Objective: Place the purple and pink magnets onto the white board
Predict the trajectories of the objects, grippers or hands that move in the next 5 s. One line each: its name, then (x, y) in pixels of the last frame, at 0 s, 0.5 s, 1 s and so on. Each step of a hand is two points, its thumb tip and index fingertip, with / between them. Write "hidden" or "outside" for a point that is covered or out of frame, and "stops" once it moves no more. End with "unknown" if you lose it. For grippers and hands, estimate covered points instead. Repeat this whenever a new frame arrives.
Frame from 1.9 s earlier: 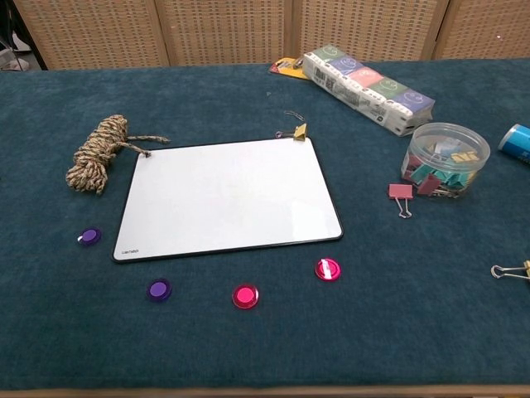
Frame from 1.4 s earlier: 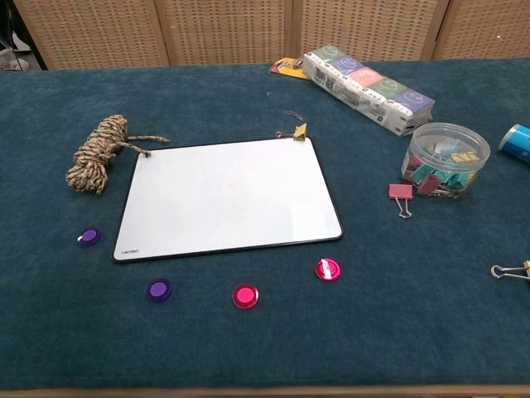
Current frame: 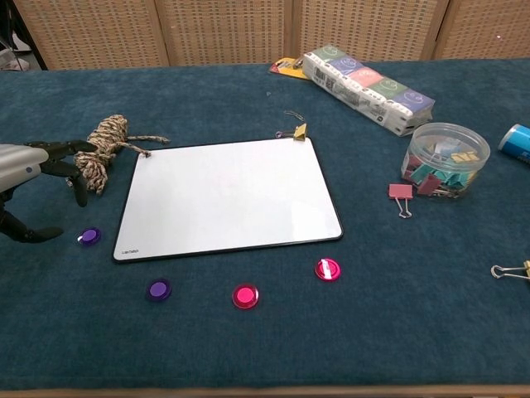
purple round magnet: (89, 236) (89, 236) (90, 235) (93, 228) (104, 203) (147, 172) (166, 172) stops
left robot hand: (61, 231)/(83, 204) (77, 242)/(98, 216) (84, 245)/(103, 222) (89, 238)/(105, 220) (100, 214)/(116, 196) (144, 182)/(158, 166) (162, 180)/(184, 153) (148, 218)/(189, 184) (132, 269)/(179, 240) (135, 292)/(179, 266) (140, 301)/(182, 276)

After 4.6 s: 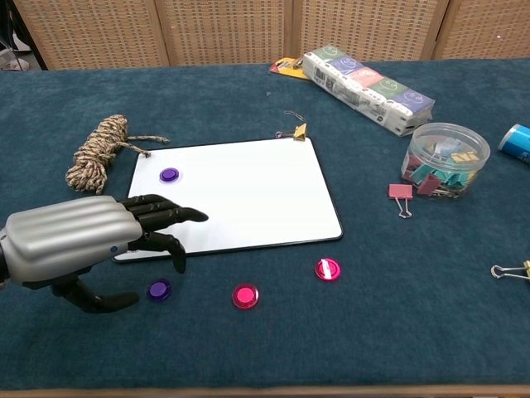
purple round magnet: (159, 290) (159, 290) (157, 290) (152, 280) (152, 237) (158, 197) (167, 195) (170, 199) (170, 199) hidden (170, 199)
left robot hand: (137, 297)/(181, 271) (141, 302)/(183, 277) (144, 305)/(181, 283) (144, 293)/(168, 278) (147, 250)/(168, 235) (155, 208)/(171, 195) (162, 204)/(181, 191) (170, 223)/(200, 200) (189, 259)/(231, 228) (215, 295)/(261, 268) (222, 303)/(267, 277)

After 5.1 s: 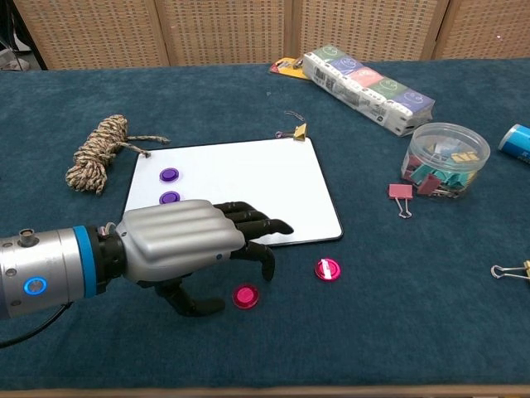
pink round magnet: (245, 296) (245, 296) (247, 295) (248, 294) (245, 290) (248, 290) (248, 262) (241, 194) (243, 180) (245, 190) (242, 196)
left robot hand: (223, 304)/(267, 279) (231, 313)/(274, 288) (236, 306)/(273, 289) (237, 303)/(272, 289) (233, 292)/(258, 284) (235, 292)/(259, 284) (235, 265)/(259, 255) (229, 198)/(249, 187) (234, 184)/(251, 173) (233, 193)/(252, 175) (216, 191)/(250, 140)

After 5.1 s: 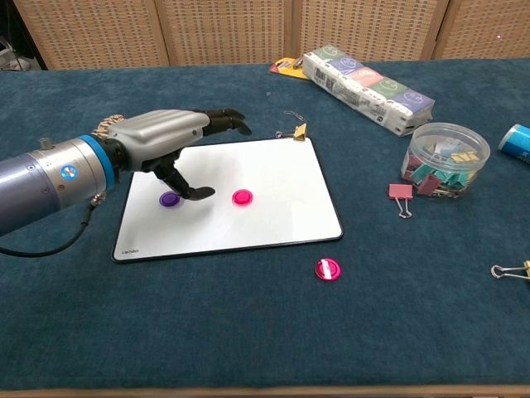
left robot hand: (213, 191)/(250, 133) (49, 124)/(78, 38) outside outside outside outside outside outside outside outside outside
right robot hand: outside outside outside (499, 243)/(423, 148) (378, 273)/(325, 211) (337, 281)/(298, 231) (340, 281)/(307, 239) (339, 290)/(307, 250) (337, 285)/(311, 251) (334, 288)/(308, 255) (334, 284)/(315, 259)

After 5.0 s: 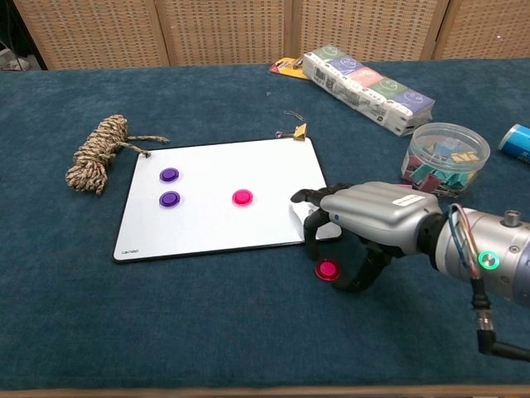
pink round magnet: (327, 269) (328, 267) (326, 234) (294, 183) (263, 168) (232, 163) (224, 164) (228, 169) stops
right robot hand: (335, 284)/(315, 259) (333, 281)/(319, 258) (331, 247)/(318, 224) (297, 195)/(288, 175) (265, 178)/(259, 161) (234, 172)/(230, 156) (225, 173)/(222, 157) (230, 175)/(225, 161) (233, 162)/(223, 153) (291, 141)/(273, 107) (408, 130)/(373, 43)

